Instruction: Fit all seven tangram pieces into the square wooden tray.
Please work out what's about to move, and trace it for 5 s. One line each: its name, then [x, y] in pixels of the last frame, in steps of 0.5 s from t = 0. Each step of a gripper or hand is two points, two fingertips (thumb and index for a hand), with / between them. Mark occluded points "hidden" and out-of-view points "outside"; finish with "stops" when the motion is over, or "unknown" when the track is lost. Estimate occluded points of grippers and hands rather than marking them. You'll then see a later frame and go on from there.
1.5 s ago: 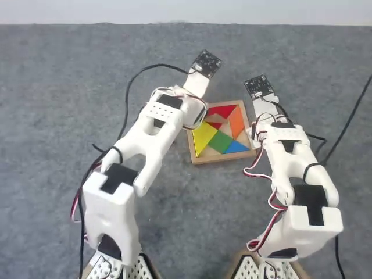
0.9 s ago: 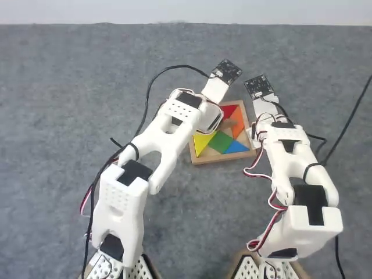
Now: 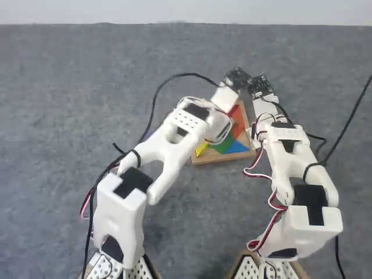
square wooden tray: [219, 132] [219, 132] [219, 132] [219, 132] [219, 132] [219, 132] [219, 132] [219, 132] [219, 132] [215, 132] [211, 131]
large yellow triangle: [202, 135] [202, 135] [202, 135] [202, 135] [202, 135] [202, 135] [202, 135] [202, 135] [202, 135] [199, 131] [195, 124]
green square: [220, 142] [220, 142] [220, 142] [220, 142] [220, 143] [220, 143] [220, 143] [220, 143] [220, 143] [215, 142] [208, 140]
orange parallelogram: [236, 122] [236, 122] [236, 122] [236, 122] [237, 123] [237, 123] [237, 123] [237, 123] [237, 123] [235, 125] [231, 128]
small blue triangle: [236, 148] [236, 148] [236, 148] [236, 148] [236, 148] [236, 148] [236, 148] [236, 148] [236, 148] [230, 149] [220, 151]
left gripper: [210, 126]/[215, 128] [208, 124]/[212, 126] [205, 122]/[210, 124] [205, 120]/[209, 122] [208, 118]/[213, 120] [208, 116]/[212, 119] [208, 119]/[213, 121] [210, 120]/[215, 122] [205, 124]/[209, 127] [162, 124]/[168, 126] [135, 120]/[141, 121]
right gripper: [253, 141]/[260, 139] [253, 141]/[260, 139] [253, 141]/[260, 139] [253, 141]/[260, 139] [253, 141]/[260, 139] [253, 141]/[260, 139] [253, 141]/[260, 139] [253, 141]/[260, 139] [253, 141]/[260, 139] [248, 142]/[254, 139] [239, 146]/[245, 143]

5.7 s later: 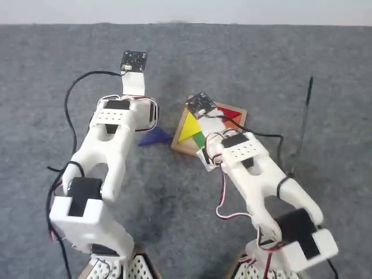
square wooden tray: [210, 130] [210, 129] [210, 130] [209, 130] [209, 130] [209, 130] [209, 130] [209, 130] [209, 130] [209, 130] [200, 150]
large red triangle: [215, 113] [216, 112] [217, 113] [217, 115] [217, 115] [217, 115] [217, 115] [217, 115] [217, 115] [217, 115] [201, 134]
large yellow triangle: [194, 122] [194, 121] [194, 121] [194, 121] [194, 121] [194, 121] [194, 121] [194, 121] [194, 121] [194, 121] [182, 147]
green square: [205, 139] [205, 138] [204, 139] [203, 139] [203, 139] [203, 139] [203, 139] [203, 139] [203, 139] [203, 139] [198, 161]
orange parallelogram: [230, 129] [230, 129] [230, 130] [230, 131] [230, 131] [230, 131] [230, 131] [230, 131] [230, 131] [230, 131] [220, 145]
small blue triangle: hidden hidden hidden [214, 152] [214, 152] [214, 152] [214, 152] [214, 152] [214, 152] [214, 152] [213, 169]
purple triangle: [156, 136] [155, 136] [154, 136] [153, 135] [153, 135] [153, 135] [153, 135] [153, 135] [153, 135] [153, 135] [145, 140]
left gripper: [134, 119]/[140, 120] [134, 119]/[140, 120] [133, 119]/[139, 120] [133, 119]/[139, 120] [133, 119]/[139, 120] [111, 120]/[116, 120] [73, 122]/[79, 121] [36, 124]/[41, 122] [23, 126]/[28, 124] [29, 124]/[34, 121] [33, 120]/[39, 118]
right gripper: [211, 157]/[217, 153] [207, 153]/[213, 149] [211, 153]/[217, 149] [224, 161]/[230, 157] [243, 175]/[250, 172] [257, 188]/[264, 185] [267, 198]/[274, 196] [277, 209]/[284, 208] [281, 213]/[288, 212] stops
human hand: outside outside outside outside outside outside outside [230, 205]/[231, 176] [225, 189]/[217, 162] [220, 178]/[207, 153] [213, 186]/[201, 169]

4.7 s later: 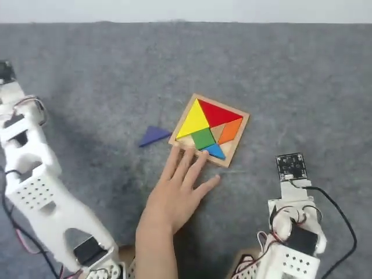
square wooden tray: [209, 130] [194, 163] [192, 164] [191, 165] [193, 166] [201, 167] [210, 165] [220, 160] [226, 158] stops
large red triangle: [217, 115] [190, 146] [193, 147] [197, 147] [203, 149] [215, 154] [221, 151] [224, 144] [226, 140] stops
large yellow triangle: [194, 121] [175, 164] [175, 161] [174, 157] [178, 154] [189, 152] [198, 153] [205, 155] [209, 156] stops
green square: [203, 139] [195, 175] [190, 175] [185, 175] [185, 174] [191, 174] [202, 172] [218, 170] [227, 168] stops
orange parallelogram: [230, 131] [213, 153] [213, 158] [212, 162] [214, 167] [220, 174] [229, 170] [239, 157] [246, 149] stops
small blue triangle: [214, 152] [212, 181] hidden hidden hidden hidden hidden hidden [160, 186] stops
purple triangle: [153, 135] [140, 142] stops
left gripper: [32, 121]/[37, 119] [34, 119]/[40, 117] [35, 119]/[40, 117] [35, 119]/[40, 117] [35, 119]/[40, 117] [35, 119]/[40, 117] [37, 118]/[44, 116] [42, 118]/[49, 115] [52, 118]/[65, 115] [88, 142]/[106, 144] [134, 180]/[152, 189]
human hand: [219, 177]/[206, 152] [209, 191]/[197, 180] [207, 194]/[202, 183] [204, 197]/[206, 187] [201, 200]/[206, 188] [196, 200]/[197, 187] [188, 216]/[187, 201] [178, 244]/[176, 226] [172, 260]/[170, 241] outside outside

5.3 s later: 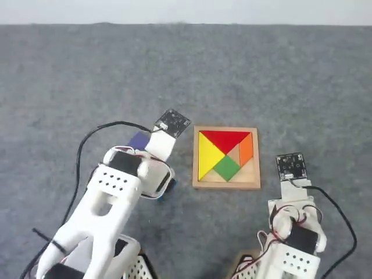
small blue triangle: [160, 186] [160, 186] [160, 186] hidden hidden hidden hidden [166, 171] [161, 167] hidden hidden
left gripper: [150, 180]/[169, 191] [146, 185]/[163, 194] [148, 184]/[164, 193] [153, 183]/[175, 188] [157, 179]/[179, 185] [159, 174]/[182, 183] [162, 170]/[184, 181] [162, 167]/[177, 177] [158, 163]/[169, 173] [192, 167]/[198, 180] [212, 173]/[213, 187]

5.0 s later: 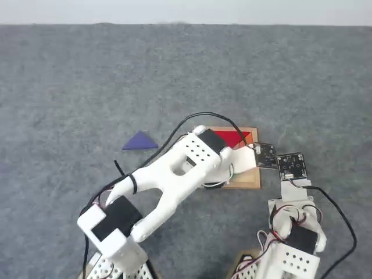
small blue triangle: hidden hidden hidden hidden hidden [205, 169] [205, 169] [206, 170] [209, 175] [211, 178] [212, 181]
left gripper: [212, 173]/[213, 187] [209, 166]/[213, 180] [207, 165]/[210, 178] [209, 169]/[212, 183] [209, 169]/[212, 183] [206, 162]/[210, 175] [196, 143]/[200, 151] [197, 154]/[201, 161] [203, 163]/[206, 169] [204, 167]/[208, 173] [204, 171]/[208, 177]

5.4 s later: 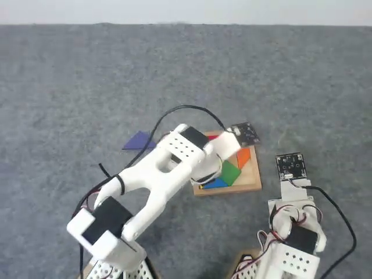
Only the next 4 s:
square wooden tray: [224, 162] [224, 161] [224, 160] [224, 160] [224, 160] [224, 160] [223, 160] [220, 160] [216, 160]
large red triangle: [222, 144] [222, 143] [222, 142] [222, 142] [222, 142] [222, 142] [221, 142] [218, 142] [214, 142]
large yellow triangle: [206, 162] [206, 161] [206, 161] [206, 160] [206, 160] [206, 160] [205, 160] [202, 161] [198, 161]
green square: [227, 173] [227, 172] [226, 171] [226, 171] [226, 171] [226, 171] [225, 171] [222, 171] [219, 171]
orange parallelogram: [242, 152] [242, 151] [242, 151] [242, 151] [242, 151] [242, 151] [242, 151] [238, 151] [235, 151]
small blue triangle: [214, 183] [213, 182] [212, 181] [212, 180] [212, 180] [212, 180] [211, 180] [208, 180] [205, 181]
left gripper: [204, 174]/[208, 180] [204, 171]/[208, 177] [204, 169]/[208, 175] [204, 166]/[208, 172] [191, 164]/[194, 170] [193, 160]/[197, 166] [215, 147]/[220, 153] [225, 147]/[235, 157] [234, 147]/[249, 161]

